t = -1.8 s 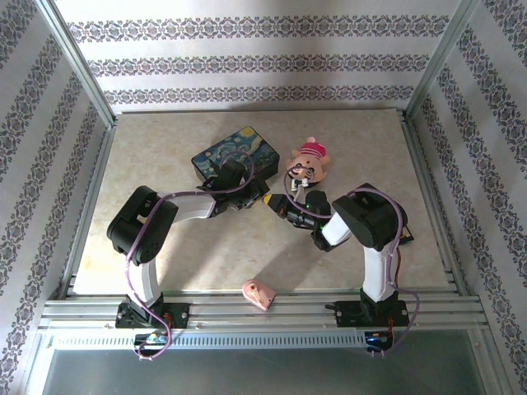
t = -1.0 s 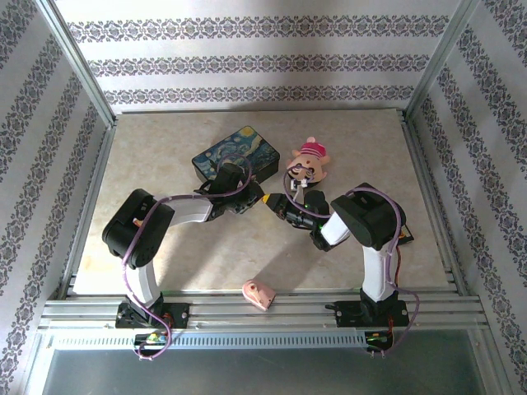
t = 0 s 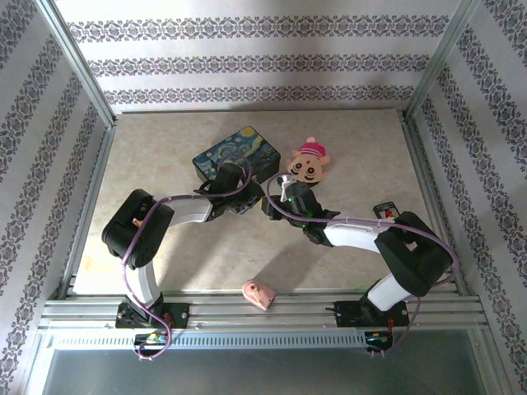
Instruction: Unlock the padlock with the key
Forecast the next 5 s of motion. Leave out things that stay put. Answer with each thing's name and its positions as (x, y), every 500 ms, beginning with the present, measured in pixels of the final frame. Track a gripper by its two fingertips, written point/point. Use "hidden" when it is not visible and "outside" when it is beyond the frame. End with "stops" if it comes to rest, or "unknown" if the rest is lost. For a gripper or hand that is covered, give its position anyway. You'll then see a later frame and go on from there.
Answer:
small metal key: (263, 201) (263, 202) (262, 203) (262, 203) (262, 202) (262, 201) (264, 199) (266, 195) (266, 193) (265, 190) (265, 188)
robot's left gripper: (263, 197)/(264, 196) (265, 197)/(266, 197) (266, 198)/(266, 197) (265, 198)/(266, 197) (265, 196)/(266, 196) (264, 195)/(265, 195) (263, 196)/(266, 192) (262, 201)/(272, 189) (256, 200)/(269, 186) (255, 186)/(266, 178) (254, 185)/(262, 180)
robot's right gripper: (263, 200)/(268, 200) (266, 207)/(271, 205) (264, 205)/(269, 202) (266, 203)/(268, 203) (266, 202)/(266, 201) (265, 200)/(265, 200) (265, 199)/(265, 199) (268, 195)/(268, 195) (267, 190)/(267, 190) stops

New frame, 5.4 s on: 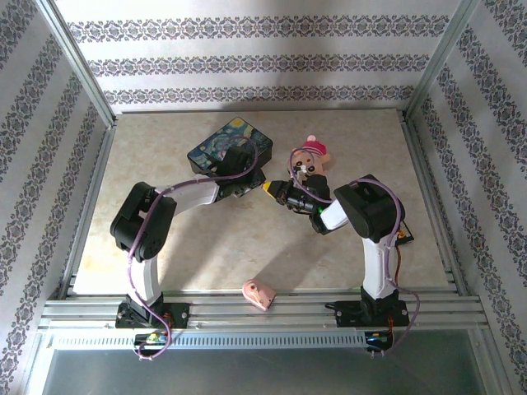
Starry Night tin box: (231, 157) (233, 156) (236, 162) (240, 168) stops
brass padlock: (256, 184) (256, 185) (256, 193) (256, 202) stops
small metal key: (263, 187) (263, 189) (261, 201) (260, 212) (259, 213) hidden hidden hidden hidden hidden hidden
robot's left gripper: (256, 181)/(261, 178) (259, 181)/(260, 181) (259, 196)/(260, 195) (253, 207)/(258, 202) (241, 211)/(256, 199) (205, 180)/(230, 169) (193, 189)/(219, 180) (192, 189)/(217, 179) (196, 187)/(217, 178) (197, 187)/(216, 178) (188, 189)/(210, 179)
robot's right gripper: (265, 186)/(265, 186) (264, 188)/(264, 188) (266, 204)/(266, 204) (264, 210)/(264, 210) (267, 208)/(268, 209) (260, 198)/(271, 199) (256, 210)/(269, 209) (251, 208)/(266, 206) (255, 209)/(268, 207) (261, 208)/(267, 207) (261, 208)/(267, 208)

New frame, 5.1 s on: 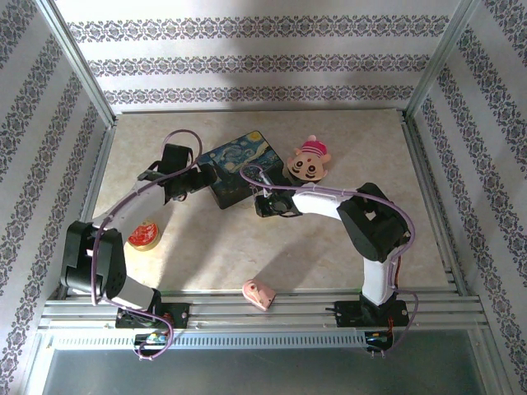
robot's left gripper: (187, 188)/(211, 177) (195, 197)/(220, 188) (195, 197)/(220, 188) (196, 195)/(221, 185) stops
robot's right gripper: (261, 208)/(267, 208) (261, 208)/(266, 208) (259, 209)/(263, 210) (259, 211)/(263, 211) (258, 210)/(262, 211) (257, 210)/(261, 212) (258, 210)/(262, 211) (256, 205)/(260, 207) (255, 204)/(259, 206) (254, 203)/(257, 205) (251, 202)/(254, 205)

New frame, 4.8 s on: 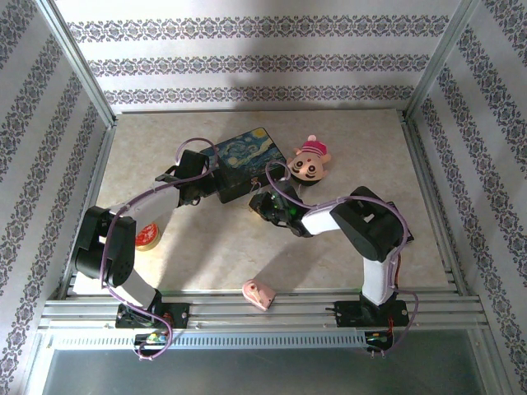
brass padlock: (255, 199) (253, 200) (250, 202) (250, 201) (250, 201) (252, 200) (255, 197) (258, 195) (262, 193) (266, 193) (266, 196)
robot's left gripper: (197, 193)/(221, 183) (198, 191)/(224, 180) (201, 193)/(226, 183) (203, 194)/(225, 183) (206, 195)/(227, 184) (207, 196)/(228, 184) (208, 196)/(229, 184) (208, 196)/(229, 185) (208, 197)/(229, 185) (209, 196)/(226, 185) (197, 192)/(212, 181)
robot's right gripper: (252, 202)/(255, 205) (249, 204)/(252, 206) (247, 210)/(250, 212) (248, 210)/(250, 212) (247, 208)/(249, 210) (247, 204)/(248, 207) (249, 203)/(250, 206) (252, 201)/(253, 203) (261, 193)/(262, 195) (262, 193)/(263, 196) (262, 200)/(264, 203)

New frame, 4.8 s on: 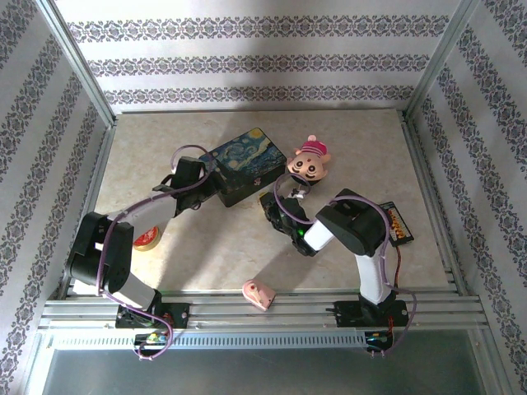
brass padlock: (267, 193) (264, 199) (288, 206) (314, 217) (311, 226) (298, 226) (290, 225) stops
small metal key: hidden hidden hidden hidden (315, 239) (303, 239) (295, 239) stops
robot's left gripper: (203, 193)/(219, 183) (184, 195)/(200, 183) (181, 193)/(202, 176) (181, 190)/(201, 173) (180, 193)/(201, 176) (180, 194)/(201, 177) (184, 195)/(204, 178) (191, 191)/(209, 174) (197, 196)/(213, 181) (202, 186)/(215, 174) (206, 181)/(216, 173)
robot's right gripper: (263, 196)/(264, 199) (259, 204)/(261, 207) (282, 207)/(286, 208) (314, 225)/(319, 225) (311, 235)/(316, 234) (289, 236)/(298, 233) (281, 223)/(296, 220) (270, 154)/(285, 155) (271, 150)/(285, 150) (270, 153)/(284, 154) (271, 161)/(283, 162)

